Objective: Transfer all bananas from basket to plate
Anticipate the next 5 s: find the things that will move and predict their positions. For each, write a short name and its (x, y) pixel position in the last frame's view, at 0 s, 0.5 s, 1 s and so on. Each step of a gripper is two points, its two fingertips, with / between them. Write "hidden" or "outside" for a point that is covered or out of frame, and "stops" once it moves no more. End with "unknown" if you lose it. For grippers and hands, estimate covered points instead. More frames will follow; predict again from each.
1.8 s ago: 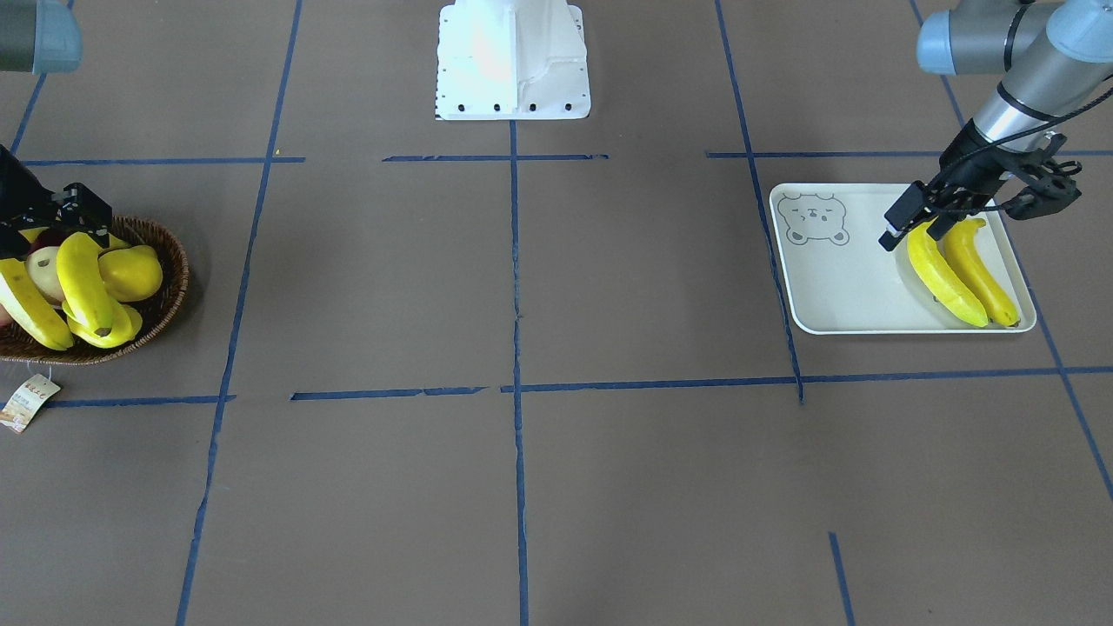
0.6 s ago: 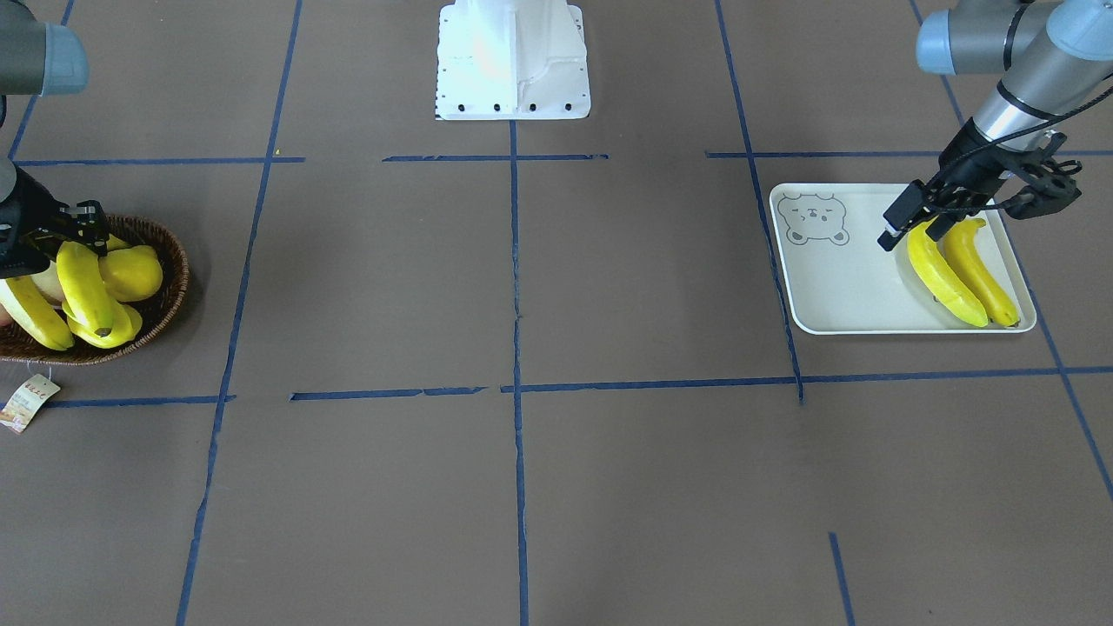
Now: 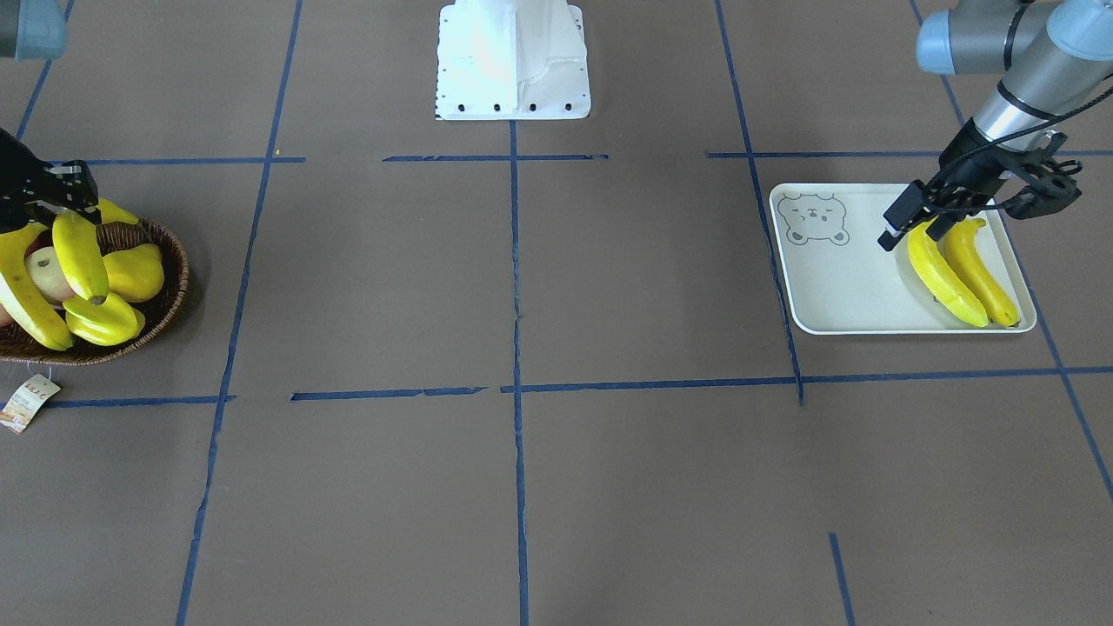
short yellow banana: (80, 250) (82, 218) (204, 202) (344, 188) (447, 172) (474, 155) (490, 146) (492, 147) (492, 148) (555, 168) (667, 204)
robot's left gripper: (929, 238)/(884, 246) (914, 246)/(869, 252) (809, 268)/(767, 271) (675, 243)/(635, 240) (592, 204)/(547, 189) (541, 176)/(493, 155) (522, 167)/(473, 145) (509, 156)/(464, 136) (492, 152)/(469, 142) (511, 167)/(488, 159) (648, 229)/(625, 230)
robot's right gripper: (99, 222)/(67, 229) (95, 186)/(63, 198) (228, 204)/(197, 217) (385, 179)/(354, 191) (459, 143)/(430, 156) (483, 124)/(454, 139) (493, 115)/(465, 131) (494, 114)/(466, 130) (500, 108)/(464, 129) (506, 82)/(445, 120) (460, 88)/(398, 124)

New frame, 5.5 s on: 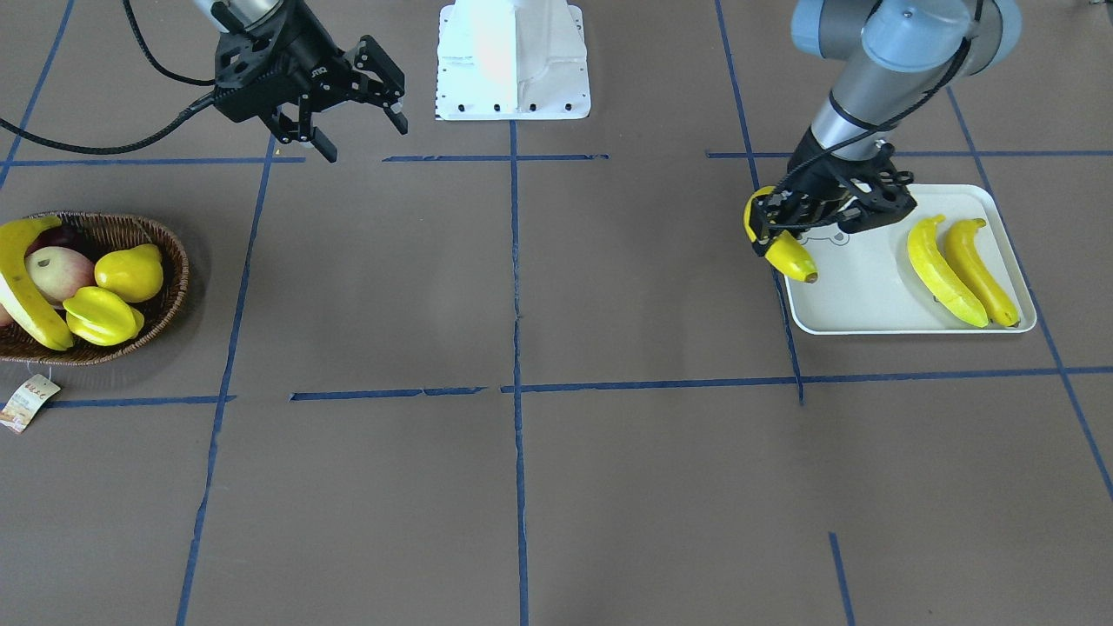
short yellow banana: (777, 240) (821, 250) (864, 260) (882, 268) stops
robot's left gripper: (786, 245)/(763, 250) (877, 242)/(854, 250) (899, 254)/(874, 263) (916, 245)/(863, 263) (884, 229)/(829, 242) (847, 226)/(791, 238) stops
robot's right gripper: (402, 132)/(337, 158) (361, 159)/(295, 179) (348, 165)/(281, 184) (308, 178)/(239, 195) (220, 199)/(148, 214) (105, 211)/(26, 224) (39, 218)/outside (28, 219)/outside (31, 240)/outside (32, 245)/outside (38, 245)/outside

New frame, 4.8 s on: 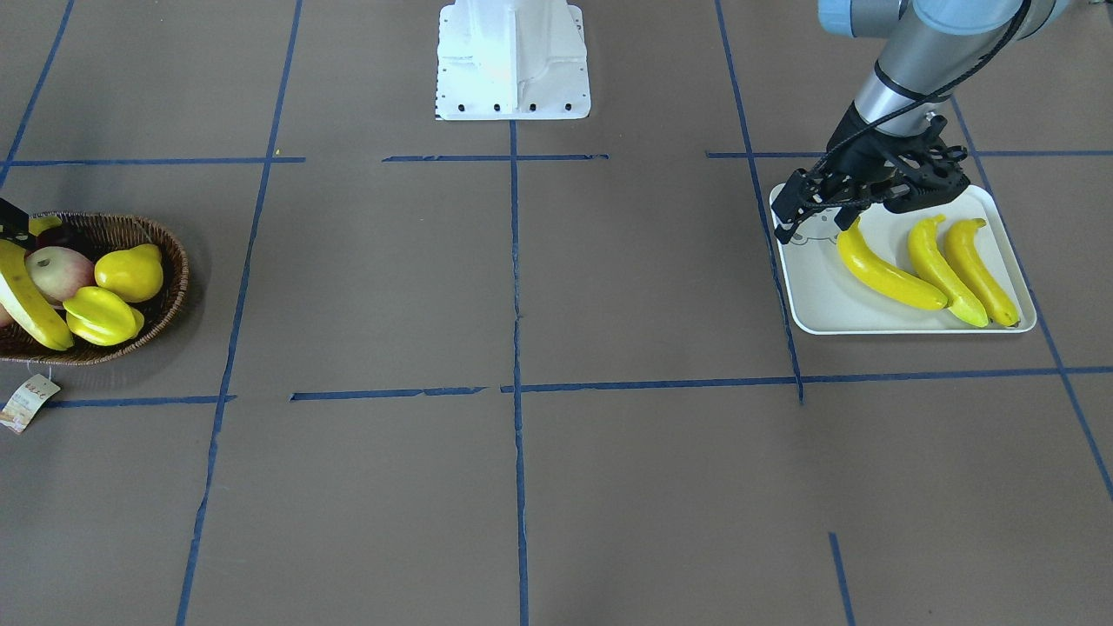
long yellow banana: (23, 285) (30, 284) (34, 280) (32, 267) (93, 252) (273, 232) (454, 212) (511, 190) (521, 182) stops
robot's left gripper: (838, 227)/(782, 238) (839, 226)/(783, 238) (839, 227)/(784, 238) (840, 228)/(785, 240) (827, 229)/(771, 240) (755, 219)/(701, 227) (681, 218)/(636, 221) (611, 218)/(570, 218) (566, 201)/(522, 197) (555, 195)/(511, 193) (532, 195)/(499, 193)
robot's right gripper: (35, 245)/outside (42, 245)/outside (38, 239)/(7, 248) outside (77, 208)/(45, 219) (358, 202)/(328, 211) (484, 170)/(456, 179) (517, 143)/(489, 154) (526, 136)/(499, 147) stops

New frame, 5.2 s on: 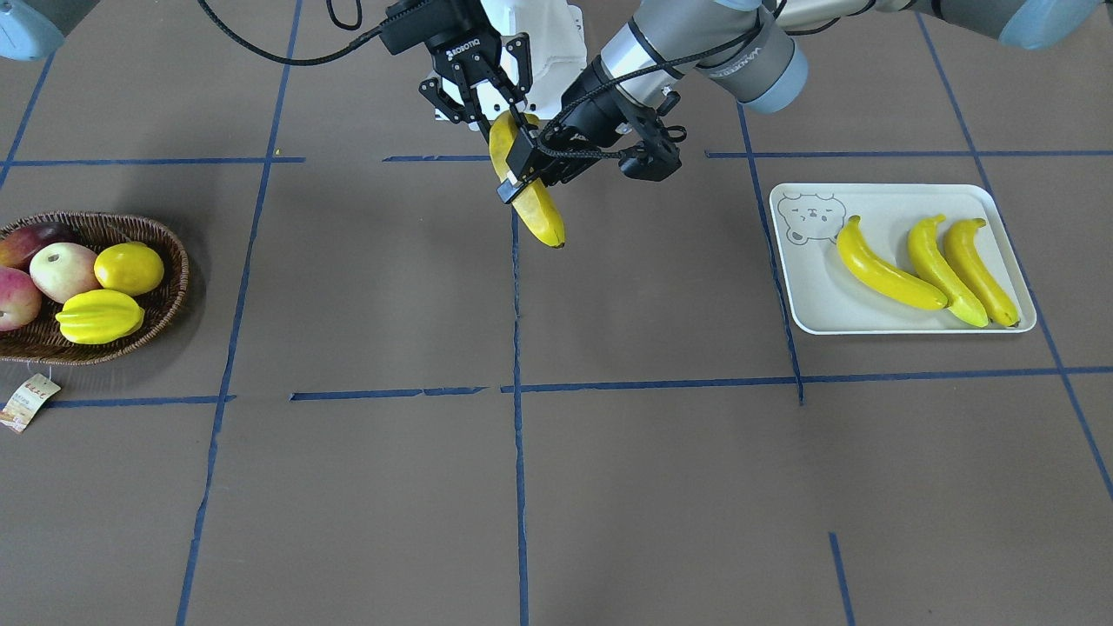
long yellow banana: (525, 181) (560, 196) (597, 212) (731, 249) (783, 261) (825, 270) (840, 272) stops
robot's left gripper: (528, 197)/(501, 195) (527, 204)/(511, 203) (597, 233)/(580, 234) (729, 270)/(712, 274) (829, 270)/(813, 276) (854, 276)/(837, 282) (867, 277)/(832, 290) (885, 264)/(836, 278) (1012, 278)/(947, 283) outside/(1098, 259) outside
robot's right gripper: (526, 134)/(499, 145) (537, 106)/(479, 134) (511, 86)/(448, 118) (491, 90)/(428, 120) (489, 93)/(426, 123) (487, 95)/(424, 125) (486, 96)/(423, 125) (445, 128)/(379, 150) (313, 193)/(232, 202) (67, 268)/outside outside

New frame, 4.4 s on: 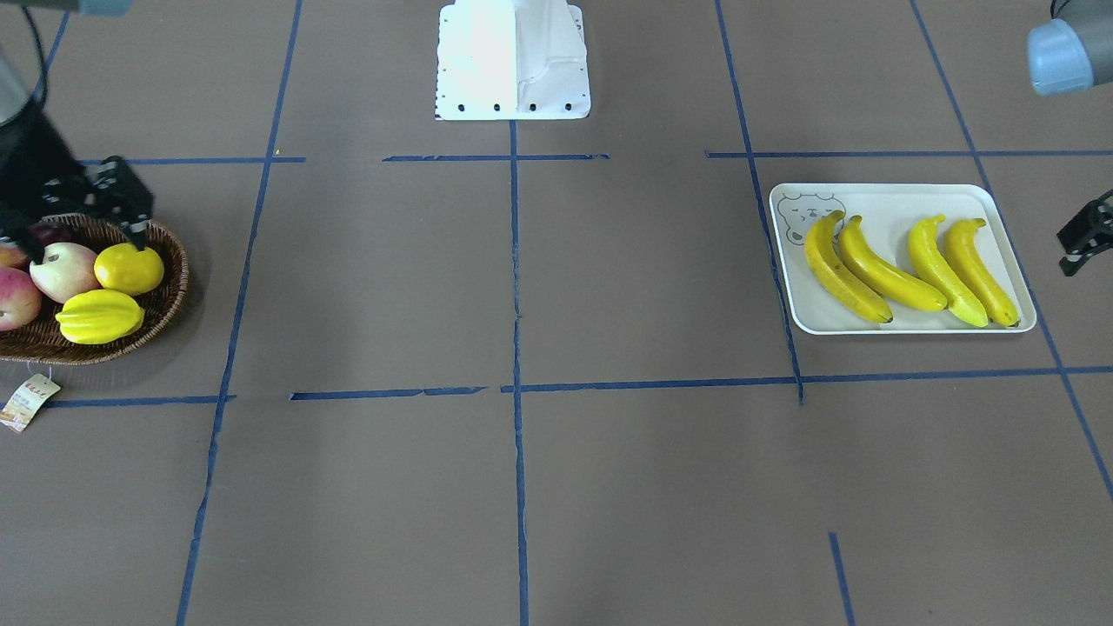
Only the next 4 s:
robot's left gripper: outside/(1064, 271) outside outside outside stops
robot's right gripper: (144, 245)/(52, 258) outside outside outside outside outside outside stops

